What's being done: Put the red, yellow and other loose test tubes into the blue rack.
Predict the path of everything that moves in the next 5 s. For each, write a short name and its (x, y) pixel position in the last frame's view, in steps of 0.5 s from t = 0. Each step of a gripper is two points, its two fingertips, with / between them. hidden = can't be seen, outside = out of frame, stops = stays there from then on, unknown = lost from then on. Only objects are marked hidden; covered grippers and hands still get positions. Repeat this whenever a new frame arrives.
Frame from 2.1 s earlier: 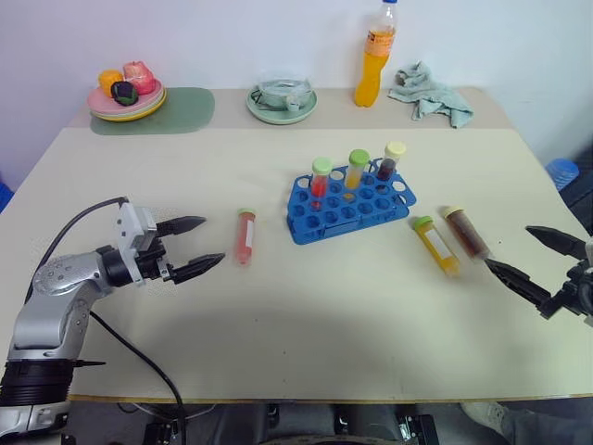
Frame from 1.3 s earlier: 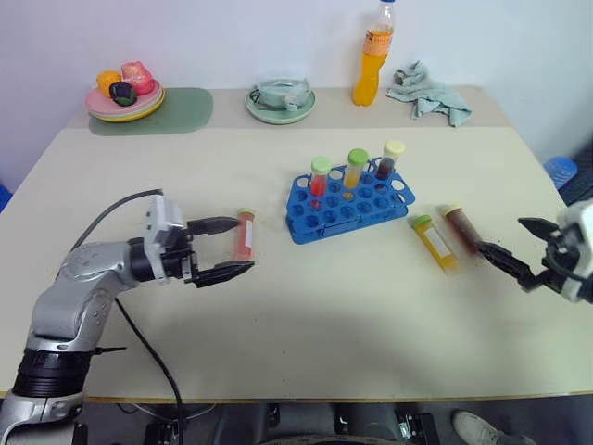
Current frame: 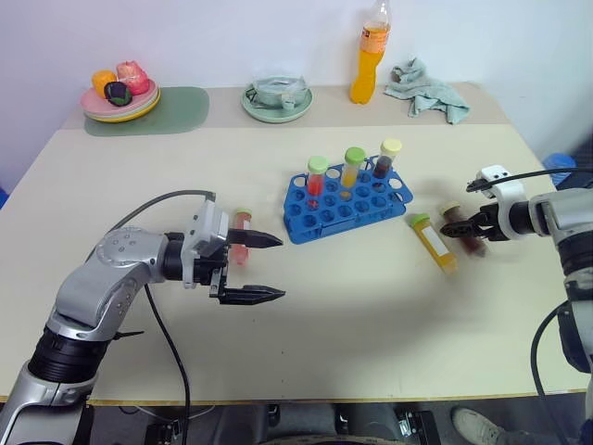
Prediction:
brown test tube with cream cap: (463, 230) (461, 227) (466, 190) (427, 169) (399, 169) (393, 169) (394, 176) (396, 185) (397, 186) (401, 186) (402, 186)
left gripper: (283, 243)/(285, 293) (281, 245)/(286, 294) (275, 235)/(284, 281) (268, 218)/(282, 259) (262, 206)/(281, 245) (259, 206)/(280, 244) (261, 208)/(280, 245) (267, 211)/(286, 248) (277, 215)/(292, 257) stops
right gripper: (440, 230)/(453, 222) (446, 226)/(458, 219) (448, 189)/(462, 177) (412, 166)/(430, 155) (388, 161)/(408, 155) (382, 161)/(404, 156) (380, 172)/(408, 163) (387, 190)/(423, 170) (421, 223)/(451, 206) (410, 239)/(433, 225) (414, 245)/(432, 231)

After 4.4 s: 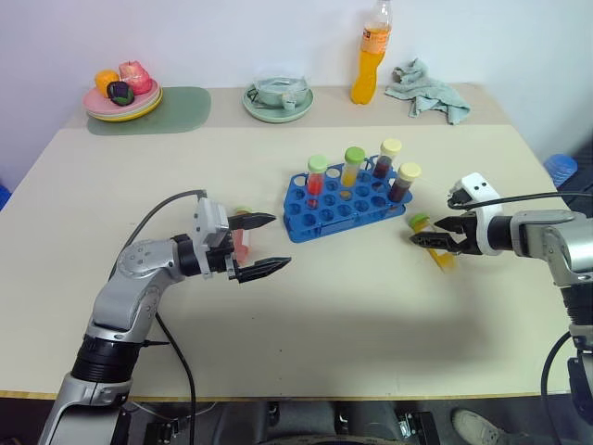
yellow test tube with green cap: (433, 242) (431, 244) (430, 246) (373, 187) (362, 178) (357, 179) (354, 179) (354, 180) (355, 195) (362, 195) (365, 195)
brown test tube with cream cap: (401, 186) (402, 186) (402, 186) (402, 186) (397, 185) (392, 184) (391, 184) (389, 184) (391, 184) (397, 185) (400, 186)
left gripper: (276, 217)/(291, 259) (275, 217)/(291, 259) (274, 218)/(291, 260) (269, 214)/(287, 252) (264, 202)/(287, 235) (260, 202)/(284, 234) (259, 204)/(282, 237) (258, 203)/(281, 235) (247, 191)/(277, 220) (216, 167)/(256, 173) (221, 182)/(255, 192)
right gripper: (410, 238)/(434, 223) (413, 244)/(433, 230) (417, 249)/(432, 236) (359, 191)/(376, 179) (349, 174)/(371, 170) (345, 175)/(366, 170) (342, 174)/(363, 170) (341, 175)/(364, 172) (336, 197)/(372, 173) (380, 243)/(407, 208) (400, 242)/(417, 194)

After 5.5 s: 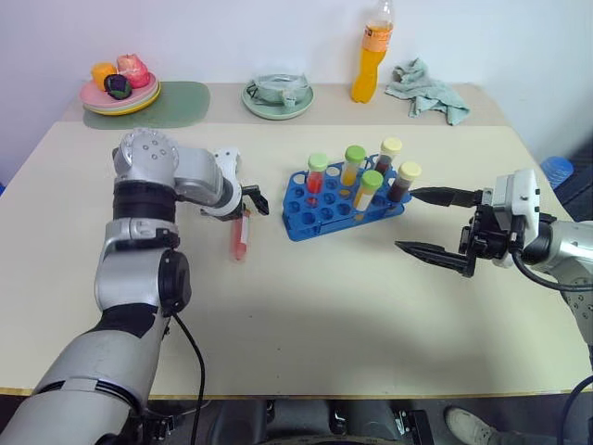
red test tube with green cap: (241, 234) (253, 221) (268, 205) (283, 189) (306, 184) (323, 186) (337, 186) (339, 189) (337, 191) (334, 196) (331, 200)
left gripper: (215, 209)/(268, 214) (234, 203)/(276, 210) (261, 192)/(286, 202) (287, 181)/(296, 195) (310, 174)/(320, 188) (328, 177)/(336, 189) (343, 180)/(349, 191) (344, 181)/(352, 193) (323, 185)/(334, 201) (289, 191)/(307, 214) (256, 198)/(281, 227)
right gripper: (395, 243)/(409, 193) (393, 246)/(410, 198) (392, 249)/(412, 204) (391, 252)/(413, 210) (391, 254)/(420, 214) (393, 252)/(425, 214) (394, 249)/(430, 211) (391, 250)/(427, 212) (397, 252)/(432, 216) (406, 256)/(442, 222) (415, 259)/(451, 229)

